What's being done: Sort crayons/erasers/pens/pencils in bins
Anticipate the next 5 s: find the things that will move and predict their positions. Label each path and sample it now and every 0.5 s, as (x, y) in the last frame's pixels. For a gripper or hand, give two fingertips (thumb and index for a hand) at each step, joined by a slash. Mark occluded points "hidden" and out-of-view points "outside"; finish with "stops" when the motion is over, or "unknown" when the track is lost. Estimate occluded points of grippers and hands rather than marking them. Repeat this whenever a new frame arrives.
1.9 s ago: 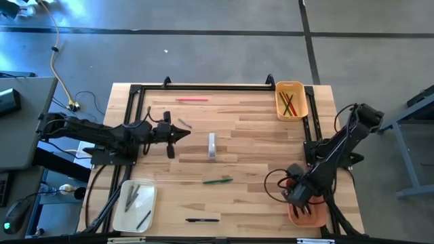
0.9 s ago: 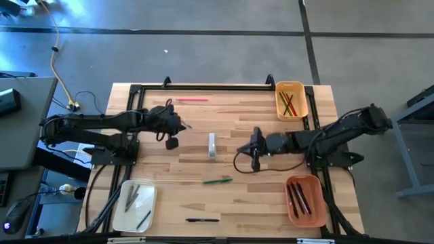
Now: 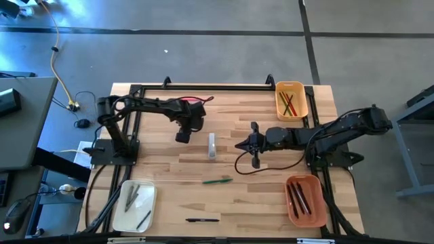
robot's left gripper: (191, 125)/(190, 131) (189, 128)/(188, 130) (189, 130)/(189, 130) (184, 132)/(184, 132) (186, 141)/(186, 141) (189, 148)/(189, 148) (188, 150)/(188, 150) (191, 151)/(192, 156) (194, 153)/(194, 157) (192, 156)/(192, 156) (186, 159)/(186, 160)

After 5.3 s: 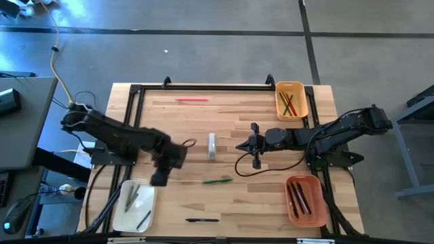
gray crayon: hidden (137, 199) (142, 195) (141, 207) (143, 215) stops
robot's left gripper: (170, 175)/(170, 175) (129, 199)/(129, 199) (135, 196)/(135, 197) (131, 200)/(131, 205) (162, 191)/(162, 191) (184, 163)/(184, 163) (185, 144)/(185, 144) stops
robot's right gripper: (236, 148)/(236, 148) (236, 148)/(236, 148) (236, 149)/(236, 149) (236, 149)/(236, 149) (235, 148)/(235, 148) (230, 158)/(230, 158) (223, 176)/(224, 173) (219, 182)/(221, 176) (219, 182)/(220, 178) (226, 181)/(227, 180) (268, 192)/(269, 191)

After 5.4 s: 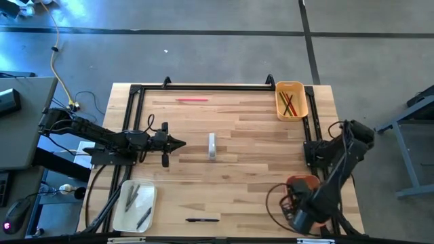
pink pencil: (192, 100) (192, 100) (192, 100) (192, 100) (192, 100) (192, 100) (192, 100) (192, 100) (192, 101) (192, 102) (195, 111)
human hand: outside outside outside outside outside (152, 239)/(155, 232) (155, 232)/(161, 223) (154, 223)/(161, 213) (157, 221)/(163, 212) (160, 226)/(166, 218) (163, 232)/(169, 224)
robot's left gripper: (186, 144)/(186, 144) (186, 144)/(186, 144) (192, 131)/(192, 131) (196, 112)/(196, 112) (201, 110)/(201, 110) (200, 108)/(200, 108) (199, 106)/(199, 107) (198, 96)/(198, 100) (197, 100)/(197, 103) (197, 106)/(197, 106) (200, 115)/(200, 115)
robot's right gripper: (302, 204)/(303, 204) (295, 205)/(296, 204) (294, 202)/(298, 198) (270, 182)/(270, 182) (238, 166)/(238, 166) (234, 153)/(234, 153) (234, 153)/(234, 153) (234, 153)/(234, 153) (234, 153)/(234, 153) (234, 154)/(234, 154) (229, 137)/(229, 137)

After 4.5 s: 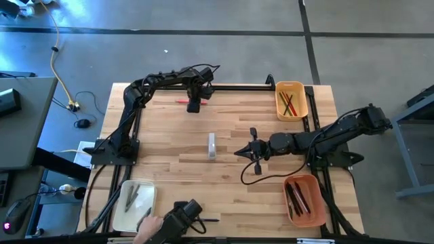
pink pencil: (192, 102) (195, 111) (199, 118) (200, 121) (206, 123) (206, 120) (209, 118) (224, 108) (253, 99) (288, 102) hidden
human hand: (160, 226)/(166, 218) (163, 232)/(169, 224) (166, 236)/(171, 228) (168, 238)/(174, 230) (154, 238)/(160, 230) outside outside outside outside outside outside
robot's left gripper: (197, 106)/(197, 106) (200, 115)/(200, 115) (204, 119)/(204, 119) (206, 122)/(206, 122) (198, 117)/(198, 117) (195, 106)/(195, 106) (193, 98)/(193, 98) (183, 105)/(183, 105) (184, 106)/(184, 106) (185, 108)/(185, 108) (185, 109)/(185, 109)
robot's right gripper: (234, 154)/(234, 154) (229, 137)/(229, 137) (219, 133)/(221, 129) (215, 128)/(218, 122) (211, 127)/(213, 122) (214, 127)/(214, 126) (217, 126)/(217, 126) (224, 117)/(224, 117) (274, 107)/(274, 107) (294, 112)/(294, 112) (294, 109)/(294, 109)

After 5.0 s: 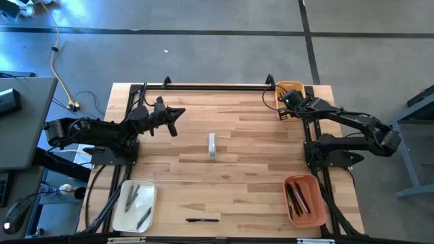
robot's left gripper: (185, 109)/(185, 109) (191, 126)/(191, 126) (196, 146)/(196, 146) (190, 179)/(190, 179) (190, 206)/(190, 207) (191, 221)/(190, 226) (190, 217)/(190, 223) (190, 219)/(190, 220) (189, 219)/(189, 219) (188, 216)/(188, 216) (187, 219)/(187, 221)
robot's right gripper: (294, 109)/(294, 109) (292, 110)/(295, 110) (286, 106)/(287, 106) (259, 127)/(259, 127) (251, 145)/(251, 145) (238, 160)/(238, 160) (233, 165)/(233, 165) (233, 165)/(233, 165) (234, 168)/(234, 168) (234, 174)/(234, 173) (227, 188)/(228, 182)

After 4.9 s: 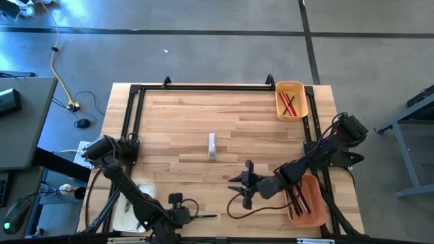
black pen: (200, 216) (200, 216) (200, 217) (202, 217) (202, 218) (202, 218) (202, 218) (202, 218) (208, 213) (229, 200) (258, 194)
robot's left gripper: (188, 218)/(188, 219) (184, 214)/(184, 219) (186, 215)/(186, 218) (187, 218)/(187, 219) (188, 218)/(188, 218) (188, 218)/(188, 218) (188, 218)/(188, 218) (189, 218)/(188, 220) (188, 211)/(188, 216) (188, 208)/(188, 210) (192, 198)/(192, 198)
robot's right gripper: (228, 187)/(229, 182) (226, 188)/(227, 181) (226, 188)/(227, 181) (227, 192)/(227, 185) (225, 215)/(225, 204) (215, 225)/(215, 215) (214, 222)/(214, 218) (214, 220)/(214, 220) (216, 216)/(216, 215) (234, 201)/(234, 200) (281, 201)/(282, 201)

